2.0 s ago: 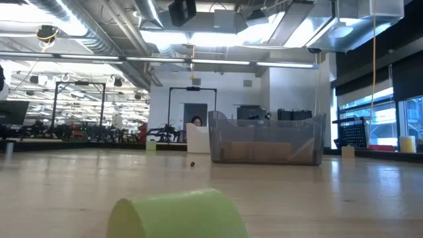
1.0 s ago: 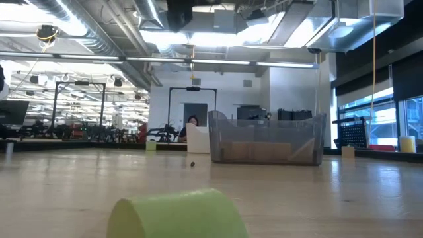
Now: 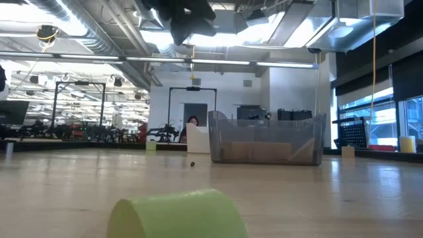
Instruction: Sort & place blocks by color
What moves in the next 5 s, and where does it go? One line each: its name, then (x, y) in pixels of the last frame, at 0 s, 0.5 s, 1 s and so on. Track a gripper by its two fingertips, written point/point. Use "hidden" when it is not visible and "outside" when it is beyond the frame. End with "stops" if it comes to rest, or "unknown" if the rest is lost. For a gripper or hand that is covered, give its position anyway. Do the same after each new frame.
robot's left gripper: (215, 32)/(215, 18) (212, 39)/(211, 26) (212, 39)/(211, 25) (207, 46)/(207, 34) (182, 67)/(190, 60) (149, 89)/(160, 86) (145, 123)/(157, 121) (150, 139)/(161, 137) (146, 137)/(157, 137) (147, 140)/(158, 140) (147, 149)/(158, 148)

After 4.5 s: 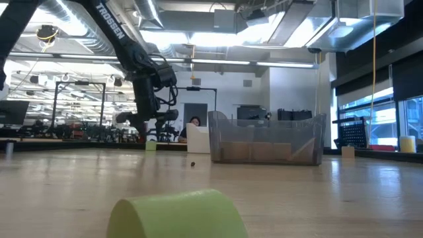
green cube block: (151, 145) (151, 145) (155, 145) (169, 112) (185, 56) (197, 15) (199, 3) hidden hidden hidden hidden
robot's left gripper: (147, 140)/(158, 140) (147, 149)/(158, 148) (153, 148)/(159, 148) (167, 123)/(171, 122) (188, 56)/(188, 49) (201, 14)/(198, 3) (199, 5)/outside outside outside outside outside

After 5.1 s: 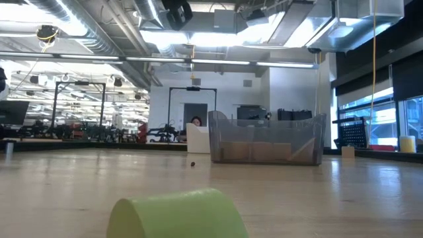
robot's left gripper: outside outside (199, 32)/(197, 17) (200, 33)/(197, 18) (200, 37)/(199, 24) (200, 37)/(199, 24) (200, 37)/(199, 24) (200, 37)/(199, 24) (200, 38)/(199, 25) (200, 38)/(198, 26) (199, 44)/(201, 33)
robot's right gripper: outside outside outside outside outside outside outside outside (377, 23)/(388, 31) (353, 81)/(364, 79) (340, 117)/(351, 115)

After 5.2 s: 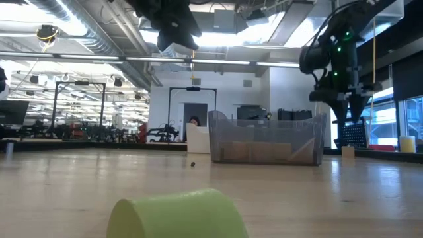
natural wooden cube block: (348, 152) (348, 152) (343, 152) (329, 152) stops
robot's right gripper: (342, 124)/(354, 122) (341, 140)/(353, 137) (338, 149)/(349, 147) (321, 146)/(329, 146) (321, 146)/(332, 145) (322, 141)/(331, 140) (322, 141)/(335, 140) (326, 145)/(341, 145) (316, 144)/(330, 144) (320, 144)/(329, 143) (323, 150)/(331, 148)

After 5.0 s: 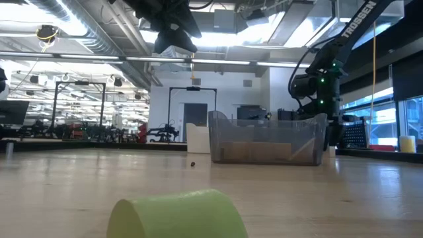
natural wooden cube block: (329, 152) (299, 135) (270, 118) (247, 104) hidden hidden hidden hidden hidden hidden hidden
robot's left gripper: (197, 49)/(201, 38) (197, 49)/(201, 38) (192, 56)/(197, 47) (183, 65)/(190, 57) (183, 65)/(190, 57) (181, 66)/(185, 57) (152, 49)/(140, 33) outside (172, 39)/outside outside outside
robot's right gripper: (323, 150)/(331, 148) (326, 149)/(331, 148) (284, 114)/(287, 115) (244, 106)/(247, 108) (240, 131)/(244, 133) (236, 112)/(240, 114) (245, 21)/(245, 28) outside outside outside outside

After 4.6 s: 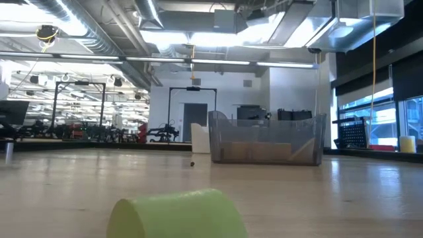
green half-cylinder block: (177, 223) (177, 223) (177, 223) (177, 223) (177, 223) (177, 223) (187, 208) (197, 193) (206, 186) (212, 182) (212, 182)
robot's right gripper: outside outside outside outside/(216, 38) (162, 84)/(206, 132) (123, 71)/(186, 141) (107, 152)/(172, 189) (202, 195)/(226, 197) (200, 104)/(216, 114) (186, 96)/(210, 110) (187, 98)/(209, 112)

